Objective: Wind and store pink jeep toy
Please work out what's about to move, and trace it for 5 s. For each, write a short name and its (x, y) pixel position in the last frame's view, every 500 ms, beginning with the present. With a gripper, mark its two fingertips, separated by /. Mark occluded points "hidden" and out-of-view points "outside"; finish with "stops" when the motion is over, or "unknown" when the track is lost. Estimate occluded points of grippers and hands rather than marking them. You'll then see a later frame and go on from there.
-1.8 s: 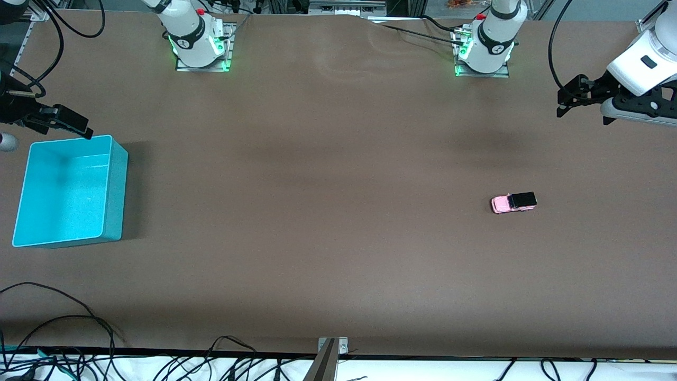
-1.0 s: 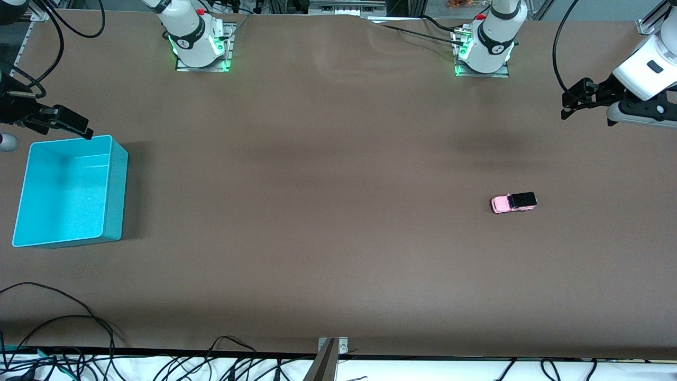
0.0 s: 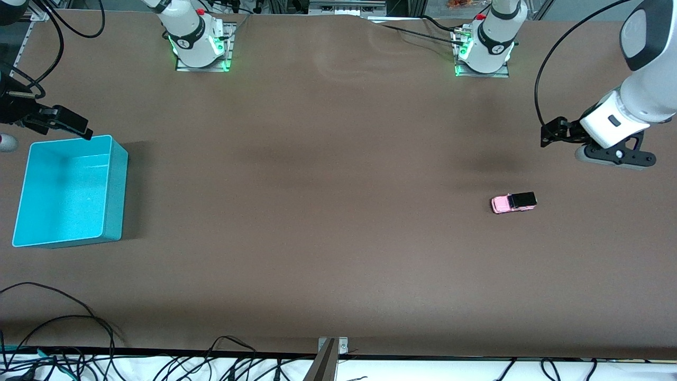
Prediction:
robot's left gripper: (544, 143)/(581, 149) (540, 146)/(577, 152) (562, 126)/(603, 130) (562, 128)/(602, 132) (541, 161)/(577, 164) (519, 178)/(551, 185) (512, 172)/(533, 195) (509, 182)/(517, 208) (516, 185)/(524, 211) (515, 195)/(519, 210) (505, 201)/(506, 216)

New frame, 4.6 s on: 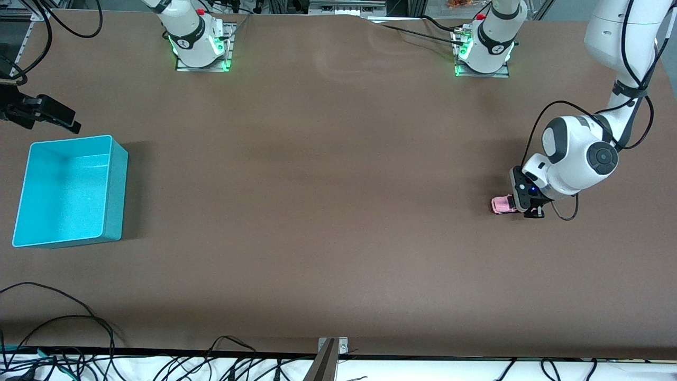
pink toy jeep: (514, 203) (511, 204) (508, 204) (513, 204) (538, 203) (556, 202) (555, 202) (551, 202) (517, 204) (469, 206) (400, 210)
robot's left gripper: (516, 197)/(519, 211) (502, 200)/(502, 214) (501, 198)/(502, 213) (514, 199)/(516, 213) (541, 198)/(542, 212) (562, 197)/(564, 211) (559, 192)/(562, 209) (566, 177)/(569, 204) (611, 171)/(626, 203) (622, 160)/(651, 194) (605, 122)/(648, 141)
robot's right gripper: (35, 123)/(77, 127) (37, 124)/(79, 128) (39, 124)/(81, 129) (41, 125)/(83, 129) (43, 126)/(84, 130) (43, 126)/(84, 130) (43, 126)/(84, 130) (43, 126)/(85, 130) (43, 126)/(85, 130) (48, 128)/(89, 132) (66, 140)/(104, 139)

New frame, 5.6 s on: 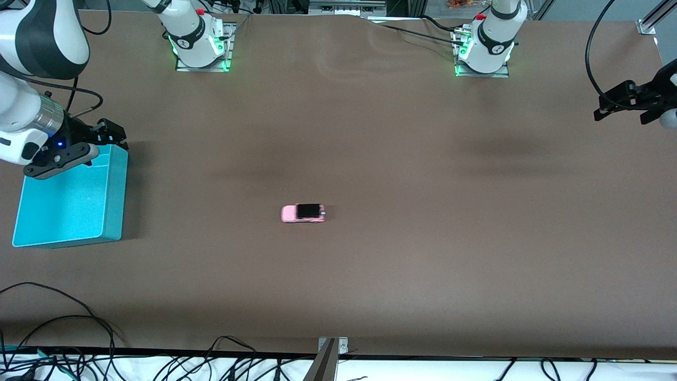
pink toy jeep: (304, 213) (227, 215) (169, 215) (156, 215) (143, 215) (143, 216) (134, 206) (83, 183) (81, 179) (87, 184) (92, 189)
robot's left gripper: (598, 116)/(640, 119) (601, 115)/(643, 117) (602, 114)/(645, 116) (604, 115)/(647, 116) (610, 117)/(653, 118) (608, 122)/(651, 124) (607, 123)/(651, 124) (609, 124)/(652, 123) stops
robot's right gripper: (92, 160)/(125, 145) (108, 180)/(132, 156) (117, 204)/(132, 176) (127, 220)/(139, 192) (132, 224)/(142, 198) (140, 221)/(146, 207) (130, 214)/(136, 197) (78, 191)/(83, 174) (73, 184)/(78, 168) (73, 191)/(81, 168) (70, 189)/(84, 158)

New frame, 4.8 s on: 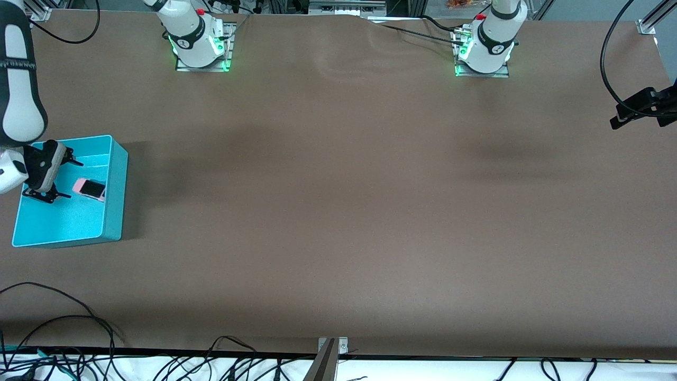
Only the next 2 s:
robot's right gripper: (70, 193)/(81, 164) (70, 179)/(89, 148) (66, 164)/(97, 138) (56, 141)/(99, 134) (33, 120)/(79, 118)

